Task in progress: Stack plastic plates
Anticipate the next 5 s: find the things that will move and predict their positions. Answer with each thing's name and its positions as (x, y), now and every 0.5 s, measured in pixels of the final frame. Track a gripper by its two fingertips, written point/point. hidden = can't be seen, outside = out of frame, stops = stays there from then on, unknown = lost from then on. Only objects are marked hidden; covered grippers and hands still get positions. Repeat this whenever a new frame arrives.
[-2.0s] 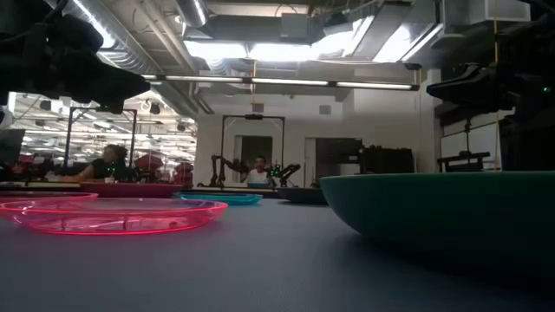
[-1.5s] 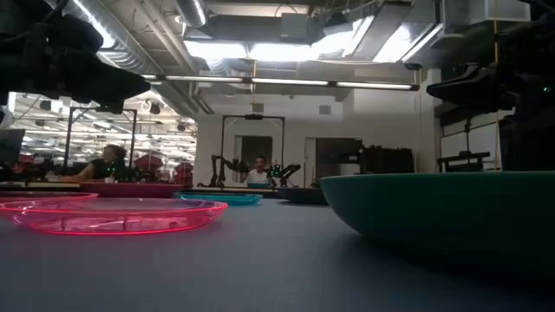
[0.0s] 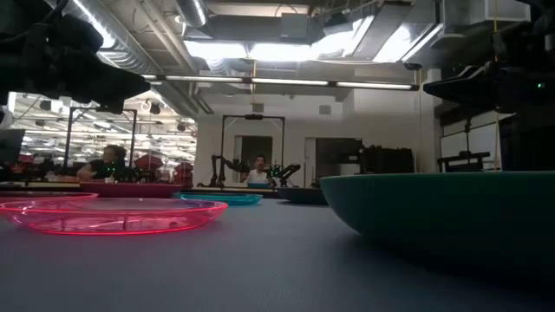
robot's right gripper: (428, 91)/(424, 89) (432, 56)/(429, 56) (432, 29)/(433, 31) (403, 20)/(409, 21) (377, 26)/(384, 24) (347, 59)/(354, 56) (344, 106)/(350, 103) (343, 131)/(349, 128) (342, 157)/(347, 155) (341, 180)/(344, 179) (346, 196)/(349, 196)

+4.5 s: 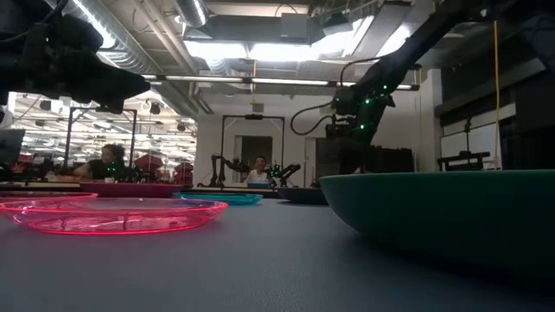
dark gray plate: (316, 196) (316, 196) (317, 196) (319, 196) (320, 196) (322, 196) (325, 196) (329, 194) (338, 176) (347, 153) (359, 119)
robot's right gripper: (341, 180)/(344, 179) (346, 196)/(349, 196) (349, 197)/(351, 197) (349, 197)/(351, 197) (349, 197)/(350, 197) (345, 195)/(345, 195) (344, 194)/(344, 194) (344, 193)/(344, 193) (343, 185)/(343, 185) (344, 156)/(344, 156) (342, 133)/(342, 133)

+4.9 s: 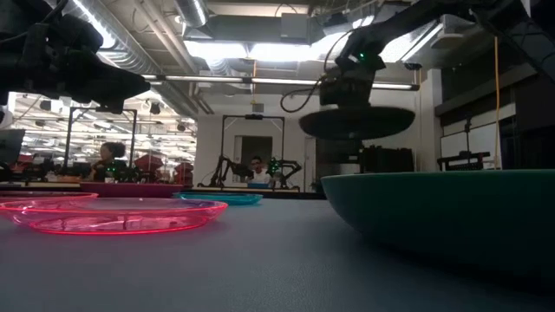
dark gray plate: (357, 123) (368, 101) (411, 75) (442, 43) (462, 35) (474, 63) (477, 140) hidden hidden hidden hidden
robot's right gripper: (344, 136)/(344, 136) (339, 124)/(339, 124) (341, 109)/(341, 109) (357, 91)/(357, 91) (362, 76)/(362, 76) (377, 93)/(377, 93) (388, 160)/(388, 160) (393, 198)/(393, 198) (393, 199)/(393, 199) (394, 199)/(393, 199) (401, 197)/(385, 202)

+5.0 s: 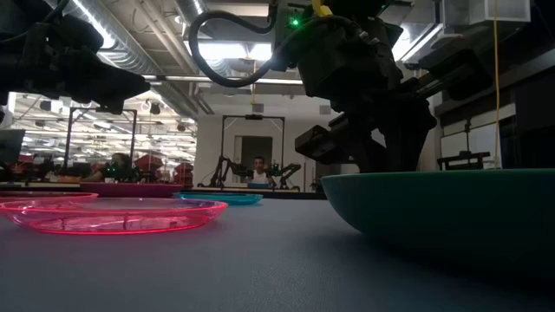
robot's left gripper: (148, 85)/(143, 81) (148, 85)/(143, 81) (148, 85)/(143, 81) (148, 85)/(143, 81) (148, 88)/(144, 83) (157, 79)/(156, 74) (173, 93)/(176, 89) (175, 140)/(179, 138) (163, 173)/(168, 172) (158, 183)/(163, 183) (152, 197)/(157, 197)
robot's right gripper: (401, 197)/(385, 202) (402, 196)/(386, 201) (394, 161)/(378, 167) (381, 121)/(366, 126) (358, 53)/(347, 56) (360, 29)/(351, 31) (370, 49)/(361, 48) (367, 55)/(358, 55) (340, 56)/(335, 55) stops

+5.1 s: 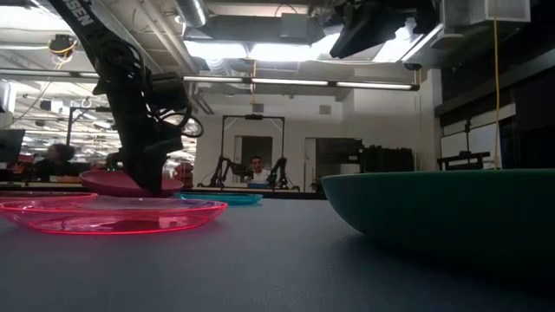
opaque magenta plate: (130, 185) (128, 186) (127, 189) (131, 182) (135, 181) (138, 180) (141, 180) (158, 160) (191, 114) (207, 97) (254, 84)
robot's left gripper: (152, 197)/(156, 197) (153, 196)/(154, 196) (152, 187)/(153, 187) (157, 173)/(157, 173) (159, 171)/(159, 171) (161, 170)/(161, 170) (161, 169)/(161, 169) (176, 149)/(176, 149) (207, 91)/(207, 91) (217, 63)/(217, 63) (238, 71)/(238, 71)
robot's right gripper: (338, 56)/(333, 56) (338, 56)/(333, 56) (338, 56)/(333, 55) (336, 54)/(331, 53) (336, 54)/(331, 54) (336, 54)/(331, 54) (336, 54)/(331, 54) (336, 54)/(331, 54) (336, 55)/(331, 54) (340, 49)/(335, 49) (367, 32)/(361, 32)

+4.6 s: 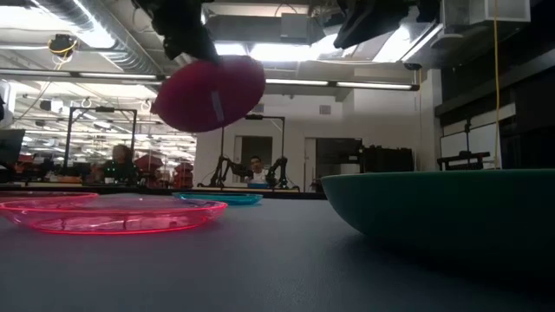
opaque magenta plate: (210, 94) (265, 82) (320, 71) (387, 57) (451, 64) (467, 82) (472, 104) (474, 130) (465, 173) (464, 179) (464, 179)
robot's left gripper: (221, 63)/(221, 63) (246, 69)/(246, 69) (321, 31)/(321, 31) outside outside outside outside outside outside (488, 68)/(513, 56) (364, 129)/(374, 131)
robot's right gripper: (342, 47)/(336, 47) (371, 23)/(365, 23) (380, 4)/(375, 6) (380, 5)/(375, 6) (380, 5)/(375, 6) (380, 5)/(375, 6) (380, 6)/(375, 7) (380, 6)/(375, 7) (380, 6)/(375, 7) (387, 12)/(381, 14) (387, 13)/(381, 14)

